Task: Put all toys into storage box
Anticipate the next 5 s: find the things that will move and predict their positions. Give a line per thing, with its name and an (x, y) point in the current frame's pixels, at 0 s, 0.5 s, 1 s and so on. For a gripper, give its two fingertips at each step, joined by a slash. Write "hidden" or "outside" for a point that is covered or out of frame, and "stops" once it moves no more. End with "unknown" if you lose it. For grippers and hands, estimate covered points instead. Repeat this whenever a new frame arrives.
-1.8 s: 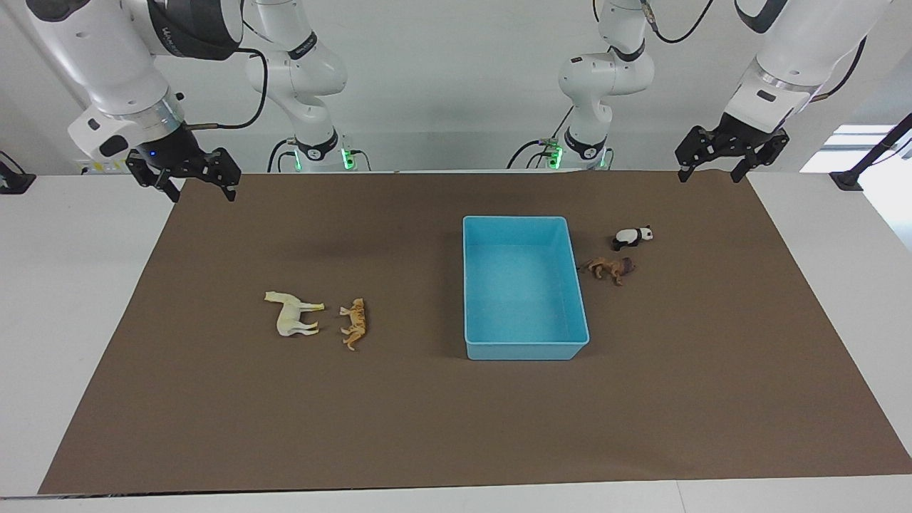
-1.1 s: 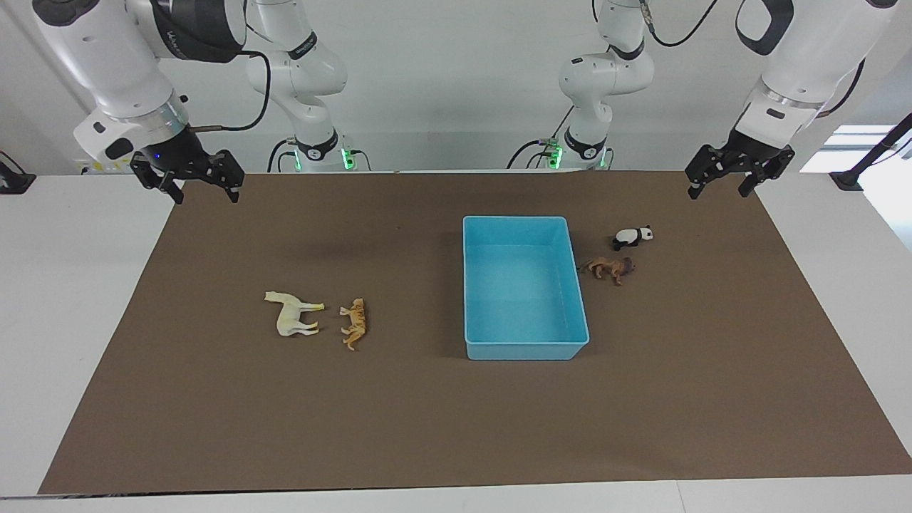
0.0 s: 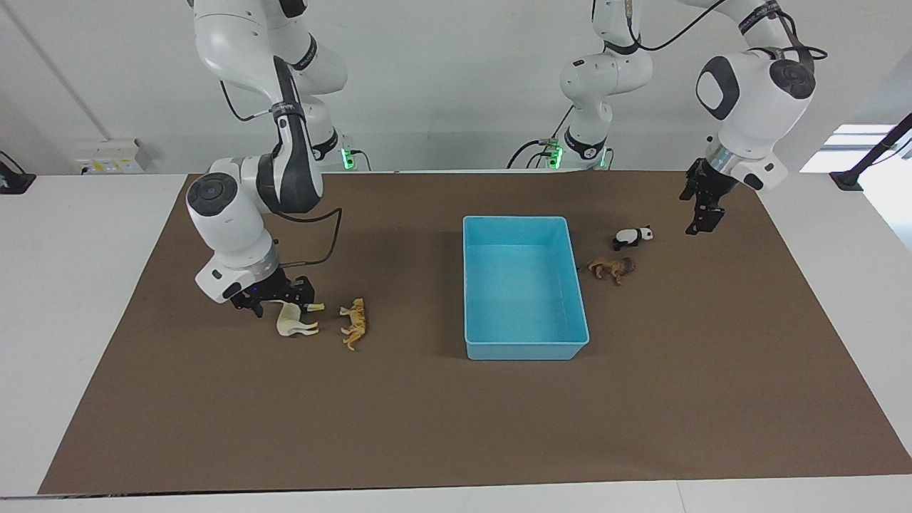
cream toy llama: (292, 313) (292, 313) (293, 314) (294, 315) (355, 304) (476, 284) (535, 294) (536, 302) stops
toy panda: (631, 238) (631, 238) (631, 238) (631, 238) (632, 239) (644, 238) (673, 222) (618, 220) (538, 266) (505, 264) (493, 252)
robot's left gripper: (693, 232)/(686, 200) (673, 243)/(659, 214) (659, 252)/(641, 225) (648, 255)/(630, 229) (641, 252)/(630, 238) (642, 251)/(635, 241) (694, 231)/(685, 219) (620, 236)/(617, 225) (554, 260)/(556, 245) (595, 252)/(608, 228) (649, 249)/(670, 231)
robot's right gripper: (262, 315)/(303, 312) (266, 316)/(305, 314) (272, 320)/(307, 319) (281, 323)/(299, 322) (326, 310)/(343, 311) (492, 271)/(509, 274) (498, 261)/(534, 270) (383, 294)/(427, 294) (345, 304)/(386, 301) (338, 321)/(379, 317) (345, 332)/(385, 328)

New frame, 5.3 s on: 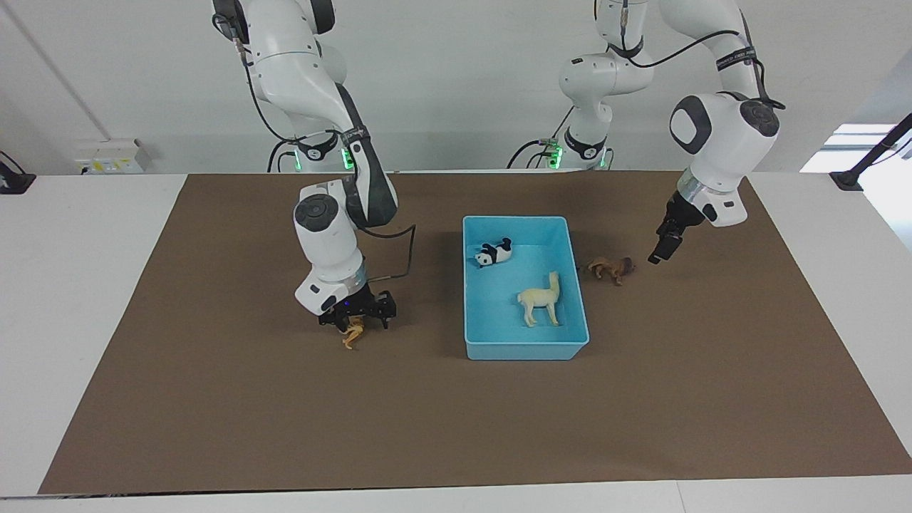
orange toy tiger: (355, 325) (355, 325) (359, 326) (369, 315) (466, 272) (513, 256) (520, 267) stops
brown toy lion: (611, 269) (611, 269) (611, 269) (611, 269) (610, 269) (606, 264) (598, 254) (572, 260) (532, 279) stops
robot's left gripper: (655, 261)/(661, 236) (661, 274)/(642, 246) (649, 274)/(624, 249) (642, 276)/(617, 252) (630, 274)/(619, 263) (637, 276)/(626, 265) (671, 262)/(657, 249) (574, 268)/(568, 253) (594, 263)/(585, 234) (666, 220)/(687, 199) (681, 203)/(720, 191)
robot's right gripper: (345, 332)/(384, 328) (345, 329)/(383, 325) (357, 329)/(378, 327) (358, 317)/(374, 316) (453, 280)/(469, 280) (509, 248)/(537, 252) (427, 251)/(470, 256) (288, 230)/(337, 227) (236, 216)/(285, 216) (212, 216)/(260, 216) (198, 213)/(249, 213)

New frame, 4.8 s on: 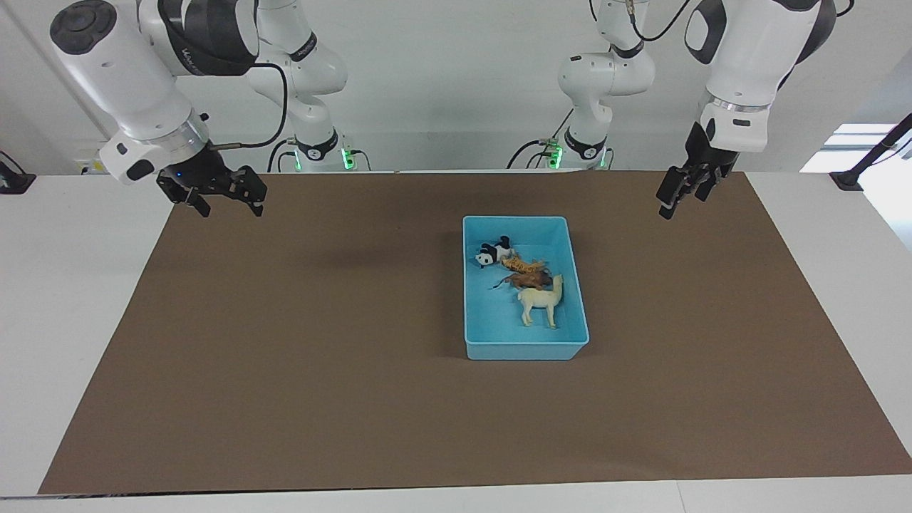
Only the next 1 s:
robot's left gripper: (669, 214)/(703, 198) (683, 193)/(727, 185) (673, 194)/(718, 188)

